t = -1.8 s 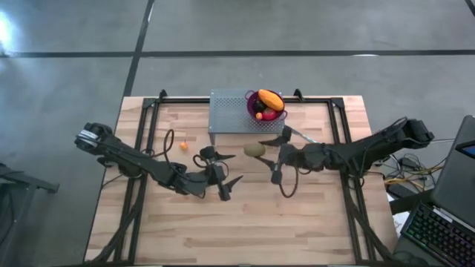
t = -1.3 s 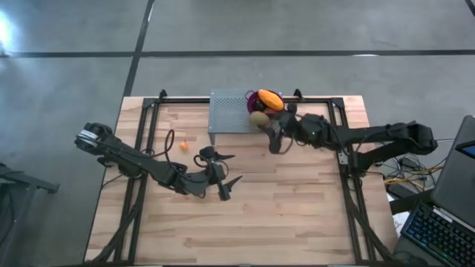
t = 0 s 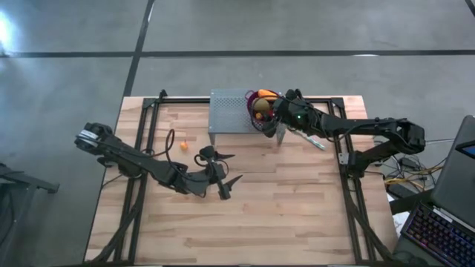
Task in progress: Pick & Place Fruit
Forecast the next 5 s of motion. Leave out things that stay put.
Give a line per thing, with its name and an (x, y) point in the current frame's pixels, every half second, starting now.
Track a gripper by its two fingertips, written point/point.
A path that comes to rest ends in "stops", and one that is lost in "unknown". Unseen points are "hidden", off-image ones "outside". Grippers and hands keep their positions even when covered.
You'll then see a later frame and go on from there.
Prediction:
robot's left gripper: (234, 155)/(241, 173) (234, 155)/(241, 173) (234, 155)/(241, 173) (234, 155)/(241, 174) (234, 155)/(241, 174) (234, 155)/(241, 174) (234, 155)/(242, 174) (221, 154)/(230, 171) (180, 144)/(194, 157) (185, 152)/(194, 168) (193, 162)/(201, 178)
robot's right gripper: (258, 111)/(265, 102) (259, 113)/(266, 103) (256, 111)/(265, 98) (258, 110)/(264, 98) (256, 123)/(259, 117) (261, 145)/(261, 143) (267, 159)/(267, 159) stops

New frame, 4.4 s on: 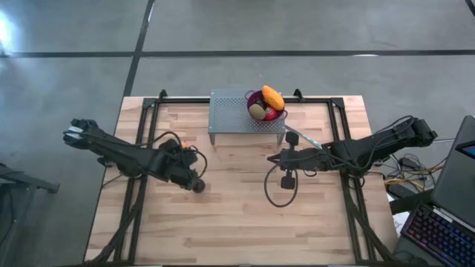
robot's left gripper: (184, 152)/(193, 167) (192, 160)/(201, 175) (197, 168)/(194, 186) (201, 177)/(192, 193) (202, 180)/(193, 195) (205, 178)/(197, 193) (204, 180)/(196, 194) (202, 178)/(195, 193) (202, 178)/(195, 191) (202, 178)/(196, 191) (205, 179)/(203, 193)

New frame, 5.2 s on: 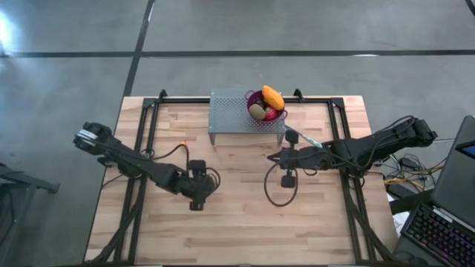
dark purple plum: (209, 183) (221, 164) (233, 144) (242, 119) (245, 105) (233, 111) (222, 123) (217, 131) (216, 134) (218, 140) (223, 148)
robot's left gripper: (210, 178)/(209, 193) (223, 163)/(226, 178) (234, 146)/(240, 161) (240, 109)/(246, 124) (246, 96)/(250, 111) (230, 105)/(236, 119) (221, 121)/(228, 133) (215, 125)/(221, 137) (219, 129)/(223, 141) (223, 141)/(223, 150) (228, 143)/(226, 154)
robot's right gripper: (268, 158)/(268, 158) (272, 159)/(272, 159) (280, 153)/(280, 153) (286, 152)/(286, 152) (289, 150)/(289, 150) (278, 148)/(278, 148) (268, 146)/(270, 140) (255, 135)/(259, 124) (241, 145)/(244, 131) (232, 159)/(235, 142) (227, 159)/(232, 141)

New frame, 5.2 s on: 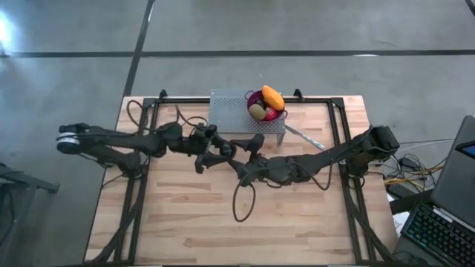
dark purple plum: (228, 151) (235, 152) (233, 152) (233, 151) (234, 151) (243, 141) (251, 125) (263, 119) (270, 112) stops
robot's left gripper: (234, 146)/(231, 158) (241, 148)/(237, 161) (240, 149)/(236, 161) (240, 149)/(236, 161) (240, 148)/(235, 165) (228, 144)/(224, 161) (221, 140)/(216, 158) stops
robot's right gripper: (227, 159)/(231, 141) (228, 155)/(232, 140) (229, 153)/(232, 142) (229, 152)/(232, 140) (230, 150)/(233, 139) (239, 143)/(242, 132) (247, 128)/(251, 117) (260, 125)/(264, 112) (262, 115)/(267, 103) (265, 114)/(270, 103) (266, 116)/(272, 102)

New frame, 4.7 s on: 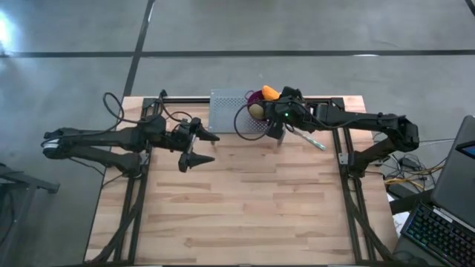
robot's left gripper: (219, 140)/(215, 159) (219, 140)/(215, 159) (219, 140)/(216, 159) (199, 131)/(209, 146) (185, 138)/(197, 151) (176, 141)/(189, 151) (176, 143)/(189, 152) (178, 143)/(191, 152) (179, 144)/(190, 151) stops
robot's right gripper: (266, 115)/(271, 103) (266, 117)/(272, 101) (265, 114)/(271, 98) (280, 121)/(285, 107) (291, 121)/(296, 108) (290, 121)/(296, 108) (290, 123)/(296, 109) (291, 125)/(295, 114) stops

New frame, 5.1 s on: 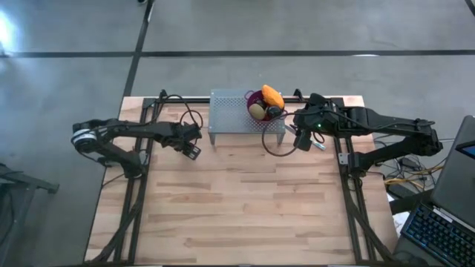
small orange cherry: hidden hidden hidden hidden (221, 152) (237, 159) (247, 161) (254, 160) (260, 158) stops
robot's left gripper: (181, 145)/(186, 148) (182, 143)/(187, 147) (190, 135)/(195, 138) (206, 140)/(209, 144) (223, 154)/(223, 159) (238, 161)/(237, 167) (257, 158)/(256, 164) (262, 155)/(262, 160) (266, 156)/(266, 162) stops
robot's right gripper: (291, 125)/(295, 114) (291, 127)/(295, 115) (291, 126)/(295, 116) (281, 135)/(283, 124) (267, 156)/(267, 146) (263, 167)/(264, 151) (259, 170)/(259, 154) (259, 170)/(259, 156) (259, 165)/(261, 150) (260, 163)/(261, 152) (260, 161)/(260, 154)

